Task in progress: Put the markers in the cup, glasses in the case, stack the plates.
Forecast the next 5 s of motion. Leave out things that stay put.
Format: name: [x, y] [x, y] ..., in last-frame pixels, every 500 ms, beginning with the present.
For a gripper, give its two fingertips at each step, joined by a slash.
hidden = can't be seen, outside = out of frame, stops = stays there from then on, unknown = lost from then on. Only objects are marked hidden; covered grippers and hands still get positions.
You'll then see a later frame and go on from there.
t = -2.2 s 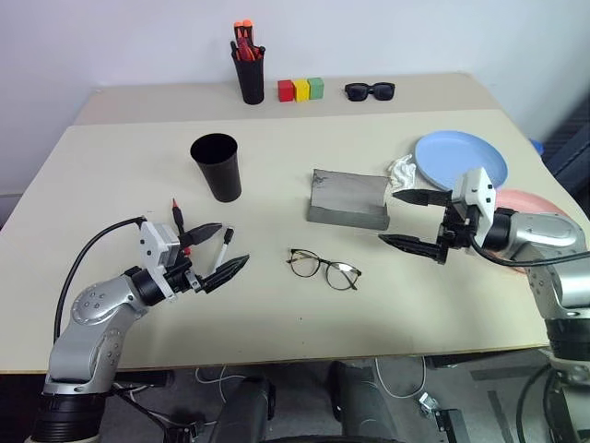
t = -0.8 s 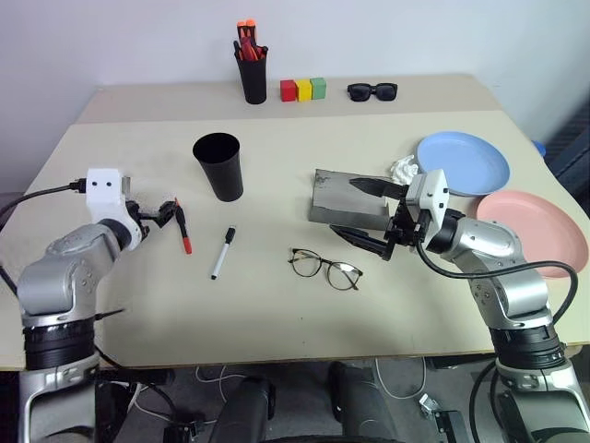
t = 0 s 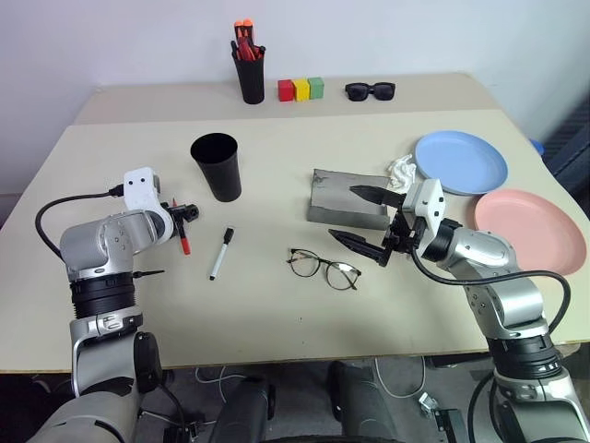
red and black marker: [181, 227] [160, 206] [140, 140] [161, 96] [191, 95] [211, 132] [227, 161] stops
white marker with black cap: [222, 253] [222, 253] [222, 253] [222, 253] [222, 253] [222, 253] [222, 253] [222, 253] [224, 251] [232, 239] [240, 227]
left gripper: [155, 209]/[196, 211] [154, 194]/[163, 194] [130, 126]/[140, 125] [152, 83]/[162, 83] [185, 84]/[193, 85] [192, 100]/[213, 103] [189, 111]/[230, 119] [201, 162]/[244, 169] [215, 212]/[260, 216] [228, 206]/[258, 209] [240, 199]/[256, 202]
right gripper: [328, 231]/[349, 188] [336, 228]/[356, 186] [336, 223]/[356, 181] [337, 220]/[358, 177] [342, 212]/[364, 171] [347, 205]/[372, 166] [346, 208]/[371, 168] [345, 209]/[369, 169] [344, 208]/[369, 169] [347, 208]/[372, 168] [350, 207]/[376, 168]

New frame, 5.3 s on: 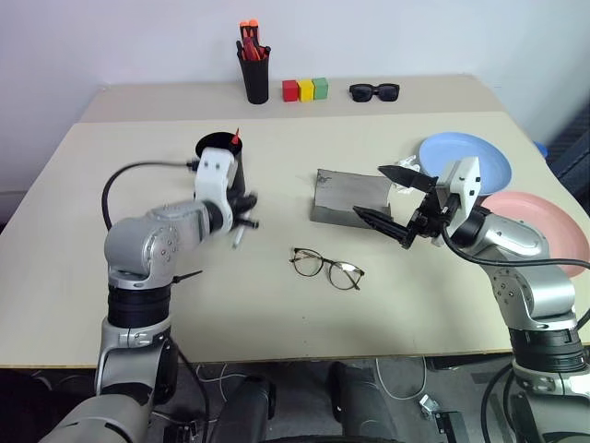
white marker with black cap: [244, 221] [243, 171] [225, 151] [207, 132] hidden hidden [213, 172] stops
gray glasses case: [350, 200] [350, 200] [350, 200] [350, 200] [350, 200] [350, 200] [350, 201] [345, 203] [320, 208] [303, 212] [303, 212]
left gripper: [248, 196]/[255, 197] [244, 143]/[252, 146] [223, 124]/[231, 126] [201, 104]/[209, 106] [250, 111]/[268, 129] [314, 147]/[330, 179] [347, 200]/[355, 232] [340, 213]/[347, 231] [320, 222]/[324, 231] [310, 223]/[312, 244] [289, 201]/[289, 239]
right gripper: [352, 207]/[378, 168] [353, 207]/[377, 168] [354, 206]/[378, 167] [355, 205]/[379, 165] [355, 205]/[379, 166] [365, 214]/[390, 175] [393, 237]/[421, 201] [393, 234]/[423, 198] [390, 229]/[421, 192] [383, 227]/[412, 190] [343, 241]/[365, 196]

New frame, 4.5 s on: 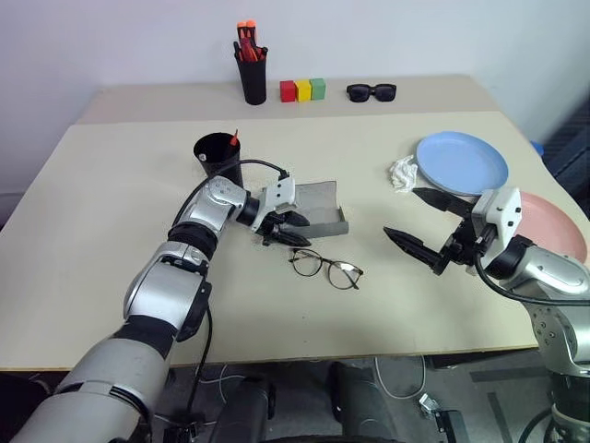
thin-framed eyeglasses: [324, 269] [324, 270] [324, 270] [325, 270] [329, 268] [332, 254] [329, 216] [305, 195] [305, 221] stops
left gripper: [310, 223]/[312, 244] [289, 201]/[289, 239] [235, 221]/[243, 263] [238, 225]/[247, 270] [242, 228]/[252, 274] [239, 224]/[251, 269] [231, 216]/[246, 258] [229, 213]/[246, 254] [233, 209]/[249, 248] [249, 193]/[260, 216] [266, 178]/[272, 185]
right gripper: [383, 227]/[412, 190] [343, 241]/[365, 196] [320, 267]/[336, 225] [325, 273]/[338, 242] [331, 270]/[338, 255] [330, 247]/[333, 243] [327, 209]/[329, 205] [303, 190]/[305, 185] [305, 217]/[309, 210] [314, 217]/[327, 197] [323, 218]/[345, 184]

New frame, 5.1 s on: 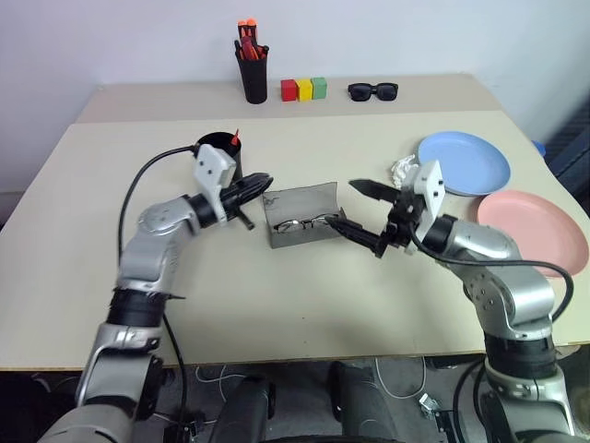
gray glasses case: [304, 215] [305, 217] [306, 220] [308, 224] stops
pink plate: [531, 233] [531, 233] [531, 233] [531, 233] [531, 233] [531, 233] [531, 233] [531, 233] [533, 232] [532, 216] [484, 149]
left gripper: [269, 174]/[274, 179] [289, 174]/[294, 178] [304, 181]/[308, 185] [311, 195]/[316, 200] [313, 217]/[317, 221] [315, 213]/[319, 218] [306, 197]/[313, 207] [280, 163]/[296, 194] [273, 173]/[286, 206] [270, 167]/[285, 199] [264, 156]/[284, 188]
right gripper: [324, 218]/[348, 182] [323, 221]/[349, 185] [321, 217]/[348, 181] [320, 214]/[347, 178] [319, 209]/[347, 174] [319, 204]/[348, 169] [336, 197]/[367, 165] [412, 194]/[453, 174] [475, 227]/[509, 210] [492, 211]/[500, 207] [447, 161]/[454, 157]

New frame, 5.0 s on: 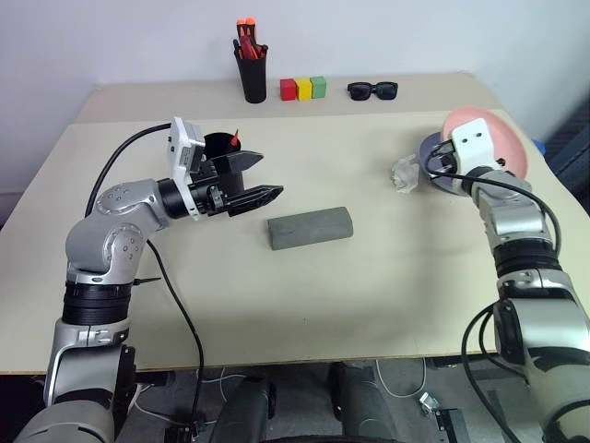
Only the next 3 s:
red and black marker: [227, 161] [224, 161] [218, 162] [218, 162] [216, 163] [213, 163] [222, 162]
pink plate: [484, 149] [461, 158] [455, 156] [455, 156] [454, 156] [451, 154] [457, 158]
crumpled white tissue: [403, 174] [401, 173] [396, 171] [400, 160] [441, 129] [427, 154] [433, 156]
left gripper: [264, 156]/[284, 188] [261, 157]/[283, 189] [260, 154]/[282, 186] [258, 155]/[280, 186] [257, 155]/[280, 186] [253, 169]/[276, 202] [224, 205]/[246, 241]
right gripper: [447, 161]/[454, 157] [411, 171]/[436, 159] [381, 174]/[417, 160] [398, 165]/[408, 161] [440, 133]/[456, 128] [414, 144]/[449, 128] [367, 221]/[381, 180]

